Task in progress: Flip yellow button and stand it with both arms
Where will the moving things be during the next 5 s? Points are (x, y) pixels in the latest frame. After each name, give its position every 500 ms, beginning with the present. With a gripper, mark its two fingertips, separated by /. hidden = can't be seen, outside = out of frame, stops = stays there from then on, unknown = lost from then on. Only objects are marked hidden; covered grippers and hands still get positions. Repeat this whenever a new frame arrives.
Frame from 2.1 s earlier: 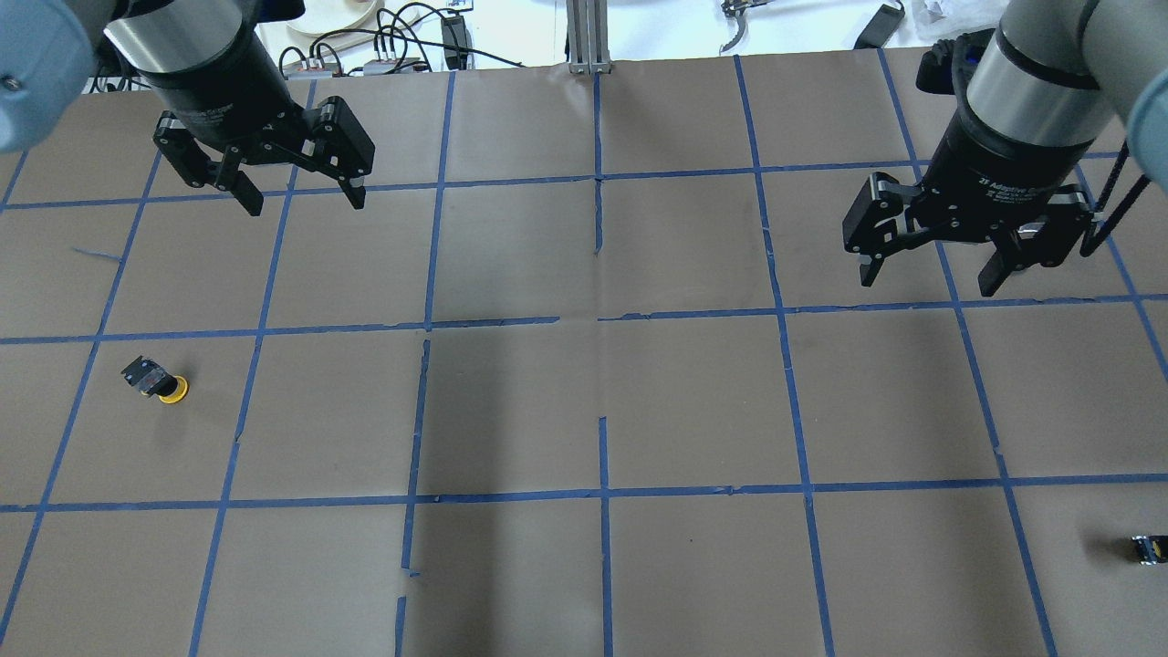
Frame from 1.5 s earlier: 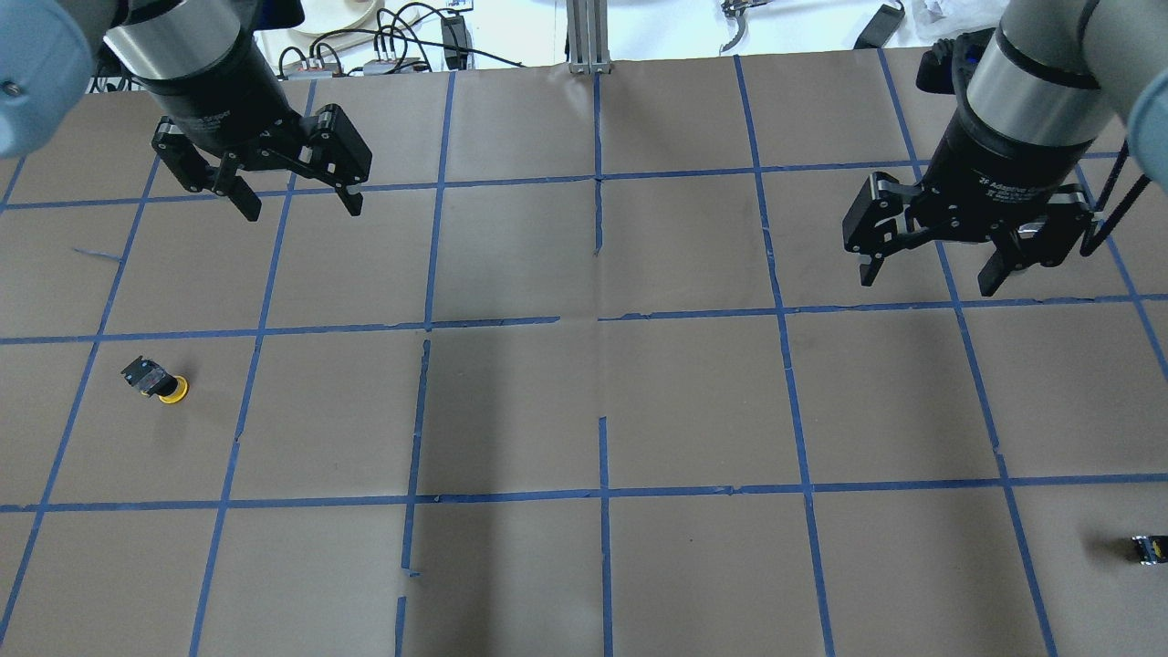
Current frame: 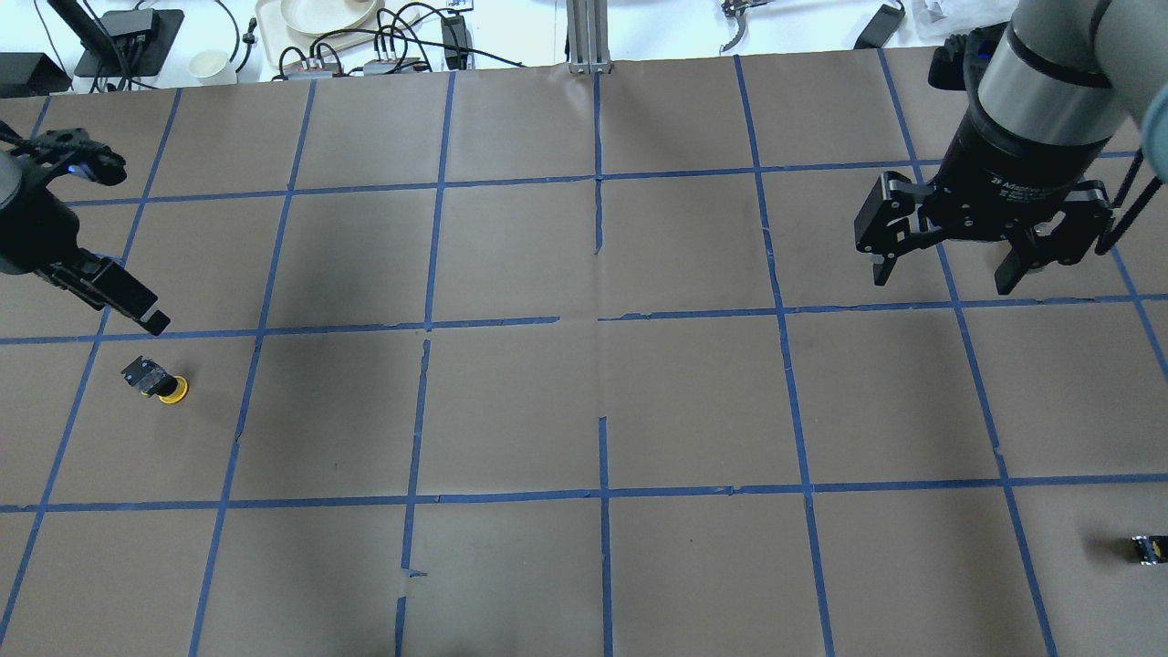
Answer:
yellow push button: (155, 381) (155, 381) (155, 381) (155, 381) (157, 381) (173, 378) (229, 369) (341, 342) (445, 288) (515, 237) (558, 207)
robot's left gripper: (100, 303)/(160, 323) (79, 337)/(124, 374) (94, 355)/(136, 396) (102, 354)/(143, 393) (116, 365)/(143, 392) (129, 374)/(142, 388) (180, 367)/(194, 379) (293, 340)/(310, 344) (411, 298)/(427, 289) (489, 241)/(499, 222) (545, 209)/(551, 185)
robot's right gripper: (884, 278)/(996, 286) (886, 278)/(998, 286) (886, 278)/(998, 286) (886, 278)/(998, 286) (886, 277)/(998, 284) (884, 278)/(996, 287) (883, 285)/(992, 295) (866, 255)/(964, 285) (823, 198)/(894, 266) (745, 145)/(785, 238) (678, 160)/(709, 252)

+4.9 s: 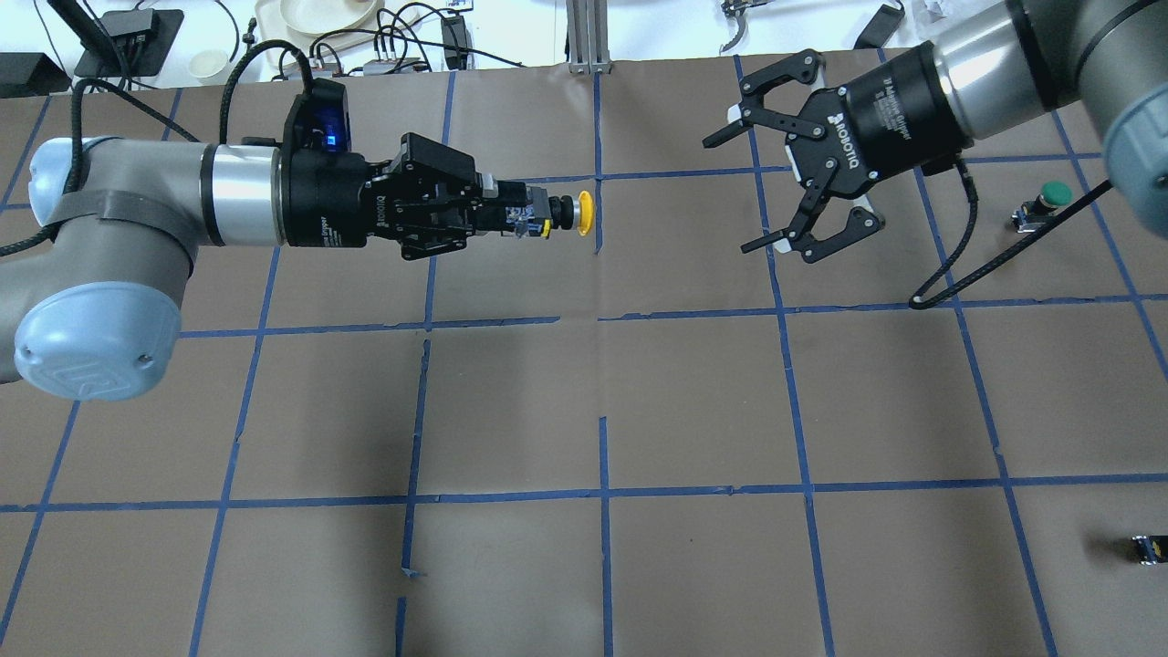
yellow push button: (549, 214) (575, 192) (579, 181) (579, 181) (579, 181) (579, 181) (579, 179) (581, 175) (582, 172) (687, 194) (798, 218)
robot's left gripper: (535, 215)/(542, 191) (552, 201)/(556, 175) (554, 191)/(557, 165) (554, 191)/(557, 164) (554, 191)/(557, 165) (554, 190)/(557, 164) (554, 191)/(557, 165) (550, 197)/(555, 157) (533, 208)/(542, 139) (486, 215)/(516, 155) (406, 247)/(464, 211)
robot's right gripper: (686, 161)/(721, 254) (661, 151)/(688, 246) (611, 151)/(639, 250) (597, 132)/(623, 236) (594, 145)/(615, 230) (593, 155)/(612, 229) (592, 167)/(603, 213) (593, 164)/(604, 208) (600, 159)/(610, 204) (691, 126)/(700, 168) (774, 176)/(795, 206)

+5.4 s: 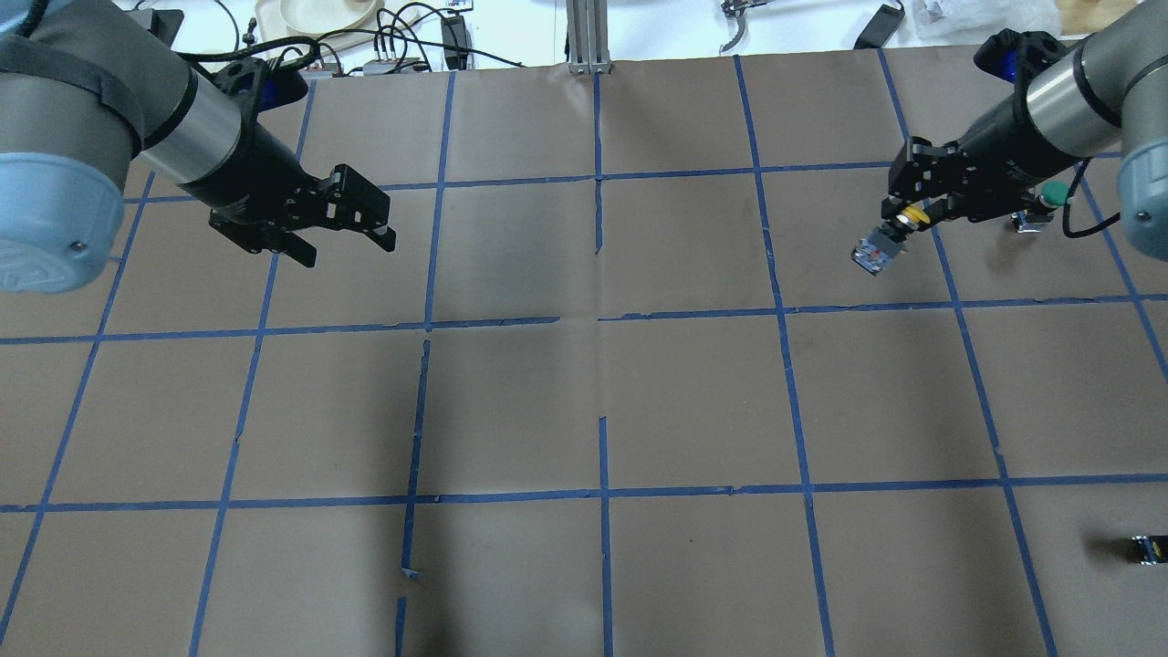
yellow push button: (891, 237) (990, 268) (1063, 297) (1082, 322) (1080, 332) (1079, 334) (1082, 341) (1086, 348) stops
robot's left gripper: (325, 266)/(398, 248) (282, 207)/(365, 201) (278, 187)/(362, 184) (280, 190)/(364, 188) (273, 204)/(358, 203) (246, 204)/(335, 207) stops
robot's right gripper: (879, 215)/(909, 226) (985, 250)/(1016, 245) (1065, 284)/(1094, 273) (1085, 316)/(1113, 304) (1070, 323)/(1098, 311) (1070, 326)/(1098, 314) (1070, 333)/(1097, 322) (1075, 337)/(1103, 326) (1069, 343)/(1114, 326) (1078, 344)/(1146, 324) (1087, 305)/(1161, 299)

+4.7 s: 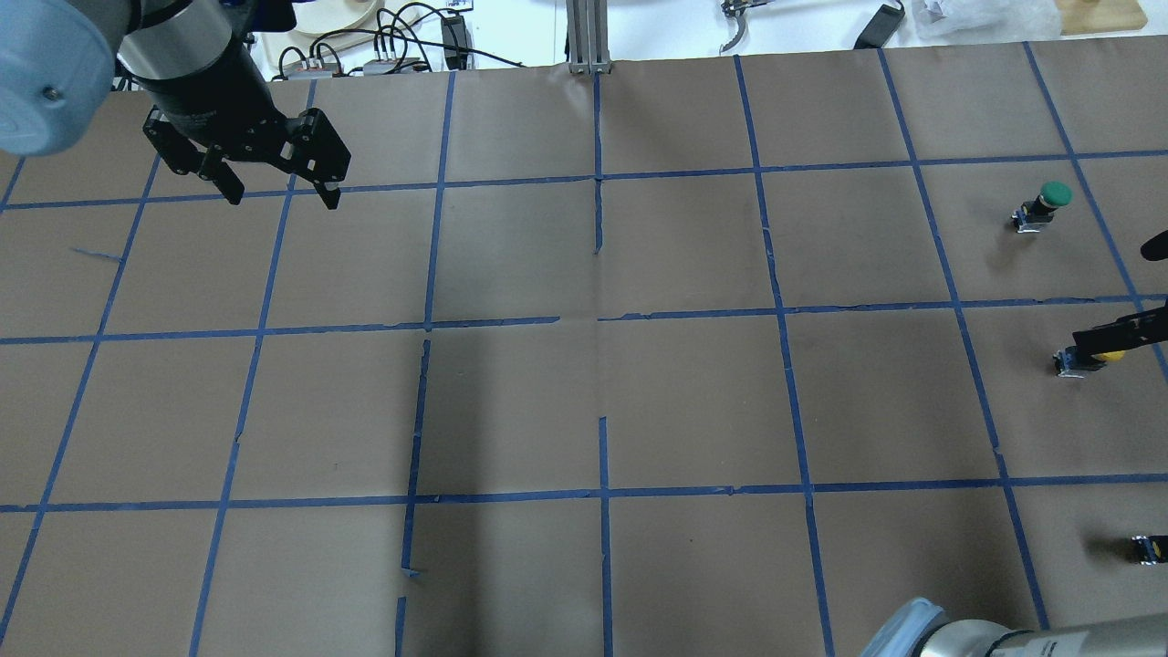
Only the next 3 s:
robot's right gripper: (1090, 334)/(1160, 320) (1052, 273)/(1131, 275) (908, 240)/(1001, 248) (819, 283)/(920, 282) (825, 268)/(927, 268) (846, 268)/(948, 272) (849, 273)/(951, 277)

